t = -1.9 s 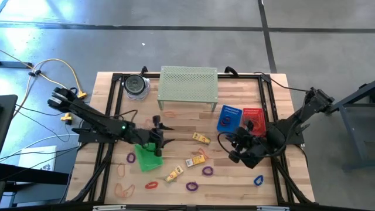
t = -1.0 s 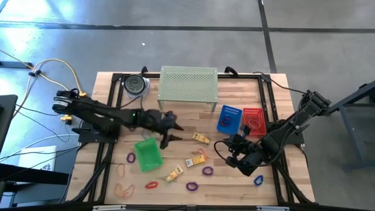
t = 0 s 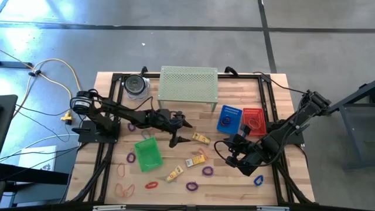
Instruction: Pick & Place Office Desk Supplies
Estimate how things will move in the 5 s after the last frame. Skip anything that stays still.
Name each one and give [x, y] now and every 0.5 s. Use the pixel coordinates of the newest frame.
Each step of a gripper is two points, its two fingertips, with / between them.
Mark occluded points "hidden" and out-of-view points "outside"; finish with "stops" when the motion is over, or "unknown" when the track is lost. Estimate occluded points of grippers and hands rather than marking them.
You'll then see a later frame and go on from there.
yellow glue tube: [202, 138] [202, 138] [202, 138] [202, 138] [202, 138] [202, 138] [201, 138] [201, 138] [196, 138] [190, 136] [175, 139]
robot's left gripper: [193, 127]/[191, 140] [195, 126]/[195, 140] [197, 126]/[196, 140] [199, 127]/[199, 141] [198, 128]/[198, 142] [199, 131]/[198, 144] [198, 133]/[198, 143] [198, 136]/[198, 143] [195, 136]/[194, 141] [187, 133]/[187, 139] [167, 134]/[167, 140]

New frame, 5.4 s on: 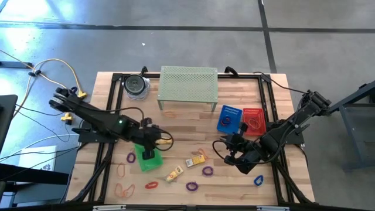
yellow glue tube: [163, 141] [145, 150] [143, 152] hidden hidden hidden hidden [148, 153] stops
robot's left gripper: [158, 138]/[159, 144] [142, 150]/[143, 155] [137, 147]/[139, 153] [140, 146]/[144, 150] [145, 149]/[151, 150] [144, 151]/[149, 152] [141, 149]/[147, 150] [141, 147]/[151, 150] [138, 132]/[147, 139] [131, 121]/[137, 130] [129, 121]/[135, 129]
robot's right gripper: [220, 138]/[221, 137] [220, 138]/[221, 137] [220, 138]/[221, 137] [220, 139]/[220, 137] [218, 139]/[218, 138] [218, 141]/[218, 140] [218, 143]/[218, 142] [218, 143]/[218, 141] [217, 143]/[217, 142] [215, 142]/[215, 140] [213, 138]/[213, 137]

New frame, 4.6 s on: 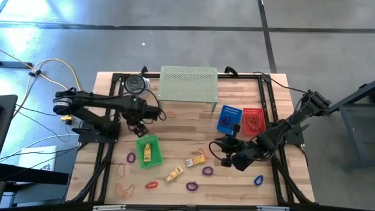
robot's left gripper: [131, 120]/[137, 129] [127, 122]/[134, 129] [128, 125]/[135, 132] [131, 125]/[137, 133] [132, 126]/[138, 134] [129, 128]/[135, 135] [130, 127]/[136, 135] [134, 125]/[139, 133] [137, 127]/[142, 135] stops

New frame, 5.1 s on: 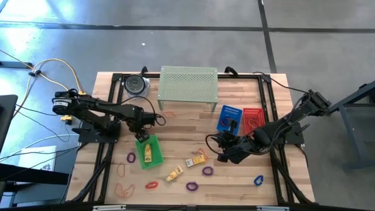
purple hair tie: hidden hidden hidden hidden [178, 154] [183, 158] [187, 162] [188, 163] [189, 163] [192, 164] [196, 165]
robot's left gripper: [136, 129]/[140, 135] [137, 132]/[137, 132] [137, 128]/[137, 128] [165, 136]/[166, 136] [180, 168]/[180, 168] [184, 172]/[184, 172] [186, 168]/[186, 168] [186, 167]/[186, 168] [186, 167]/[186, 168] [190, 161]/[187, 167] [194, 146]/[192, 153]
robot's right gripper: [212, 137]/[212, 136] [212, 137]/[212, 136] [211, 137]/[212, 136] [209, 141]/[209, 139] [202, 151]/[202, 142] [191, 163]/[188, 154] [190, 168]/[187, 160] [190, 169]/[187, 163] [189, 166]/[189, 165] [191, 168]/[191, 168] [207, 164]/[207, 164]

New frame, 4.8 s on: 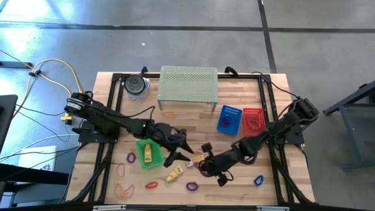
purple hair tie: [196, 165] hidden hidden hidden hidden hidden hidden [224, 125] stops
robot's left gripper: [194, 152]/[191, 159] [190, 141]/[190, 148] [190, 142]/[189, 148] [188, 145]/[187, 152] [186, 145]/[186, 152] [181, 124]/[181, 131] [175, 115]/[179, 120] [172, 113]/[176, 117] stops
robot's right gripper: [200, 170]/[200, 170] [222, 154]/[222, 154] [228, 130]/[228, 130] [229, 122]/[229, 121] [227, 123]/[230, 118] [224, 128]/[226, 124] [218, 141]/[219, 136] [218, 146]/[218, 140] stops

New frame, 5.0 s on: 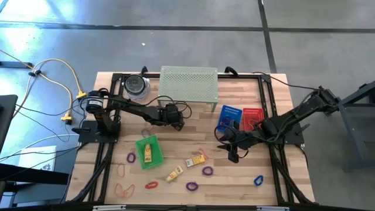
orange rubber band: hidden hidden hidden [185, 140] [188, 152] [189, 151] [190, 150] [190, 149] [192, 148] hidden hidden
robot's left gripper: [170, 115]/[174, 118] [170, 116]/[171, 117] [172, 121]/[172, 121] [184, 139]/[184, 139] [186, 150]/[186, 150] [187, 149]/[187, 149] [187, 148]/[187, 148] [189, 145]/[189, 145] [190, 143]/[190, 143] [190, 140]/[189, 147] [187, 138]/[187, 145]
robot's right gripper: [217, 147]/[218, 141] [217, 147]/[218, 141] [217, 148]/[217, 143] [213, 150]/[213, 144] [194, 150]/[194, 144] [187, 150]/[188, 144] [185, 148]/[185, 142] [185, 147]/[185, 147] [186, 147]/[186, 147] [191, 143]/[191, 143] [221, 134]/[221, 134]

